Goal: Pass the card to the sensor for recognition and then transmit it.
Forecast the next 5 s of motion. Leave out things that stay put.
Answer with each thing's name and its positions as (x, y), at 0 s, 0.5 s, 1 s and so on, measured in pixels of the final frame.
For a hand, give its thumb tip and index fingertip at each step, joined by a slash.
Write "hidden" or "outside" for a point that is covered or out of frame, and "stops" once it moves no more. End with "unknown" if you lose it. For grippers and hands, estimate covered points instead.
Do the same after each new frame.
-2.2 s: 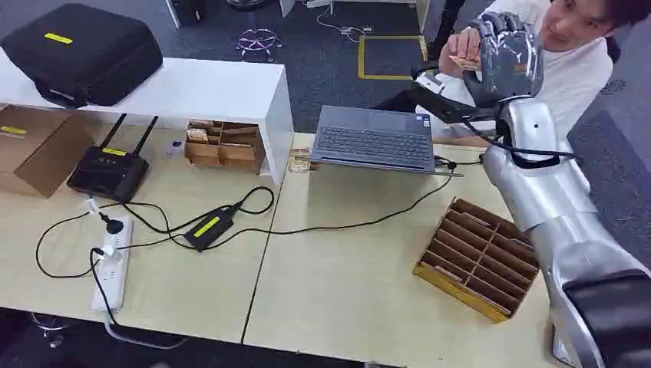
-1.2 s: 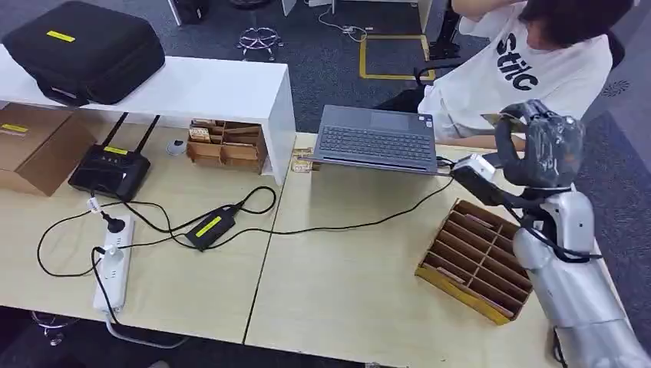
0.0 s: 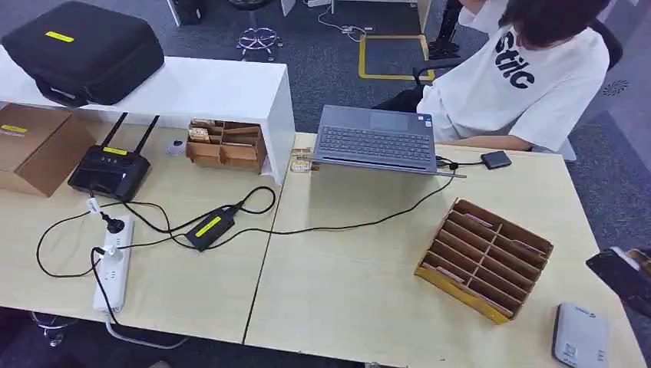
yellow printed card: (642, 260) (624, 302) (613, 321) (596, 333) (583, 321) (570, 243) (525, 142) (471, 41) (428, 45) (389, 78) (300, 149)
right robot hand: (649, 270)/(649, 256) (640, 305)/(648, 295) (628, 325)/(637, 316) (607, 331)/(616, 321) (592, 320)/(600, 310) (581, 242)/(585, 228) (533, 146)/(535, 128) (475, 49)/(476, 28) (437, 54)/(436, 26) (435, 90)/(432, 45) (489, 178)/(507, 88)
human hand on the left: outside outside outside outside outside outside outside (437, 78)/(437, 93) (415, 61)/(411, 74) (391, 73)/(386, 87) (306, 141)/(299, 144)

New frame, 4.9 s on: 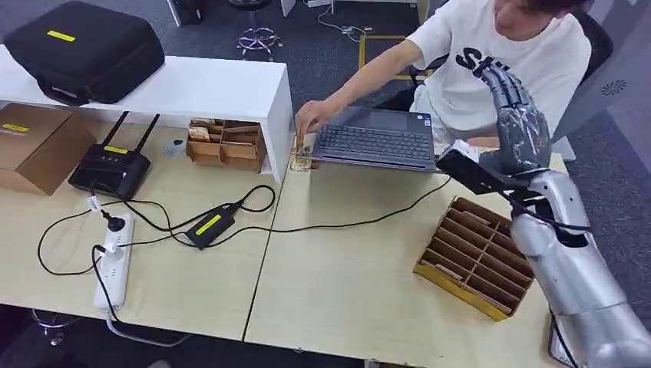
yellow printed card: (300, 140) (299, 159) stops
right robot hand: (481, 158)/(487, 70) (499, 225)/(527, 143) (500, 251)/(523, 181) (498, 250)/(516, 184) (506, 250)/(526, 187) (526, 246)/(541, 204) (542, 240)/(546, 223) (539, 244)/(550, 212) (534, 254)/(563, 196) (530, 254)/(554, 194) (527, 240)/(534, 224)
human hand on the left: (304, 131)/(298, 134) (308, 151)/(297, 152) (307, 152)/(294, 150) (310, 150)/(300, 151) (322, 139)/(315, 150) (360, 129)/(353, 140) (401, 121)/(395, 133) (404, 121)/(398, 133) (407, 121)/(402, 133) (410, 122)/(406, 134) (412, 122)/(408, 135)

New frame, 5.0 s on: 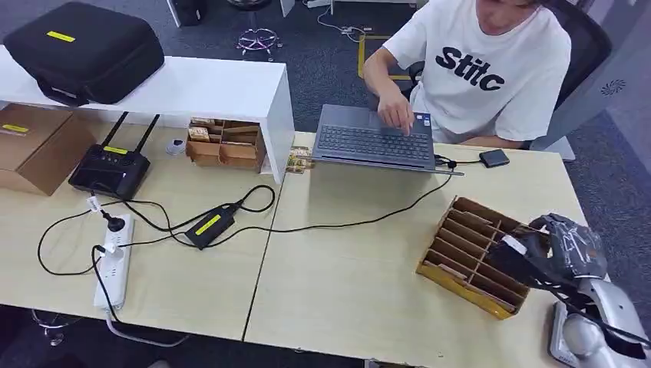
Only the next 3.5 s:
yellow printed card: (527, 241) (523, 216) (492, 168) (442, 107) (390, 84) (335, 117) (299, 160) (300, 160)
cardboard divider box: (483, 256) (479, 250) (477, 246) stops
right robot hand: (527, 240)/(534, 224) (529, 217)/(533, 202) (500, 172)/(501, 156) (450, 112)/(449, 94) (428, 83)/(426, 57) (447, 104)/(447, 59) (520, 147)/(573, 91) outside
human hand on the left: (412, 122)/(408, 135) (414, 122)/(410, 135) (414, 109)/(409, 121) (411, 87)/(407, 97) (390, 82)/(384, 90) (340, 105)/(332, 106) (309, 152)/(299, 151) (309, 152)/(296, 146)

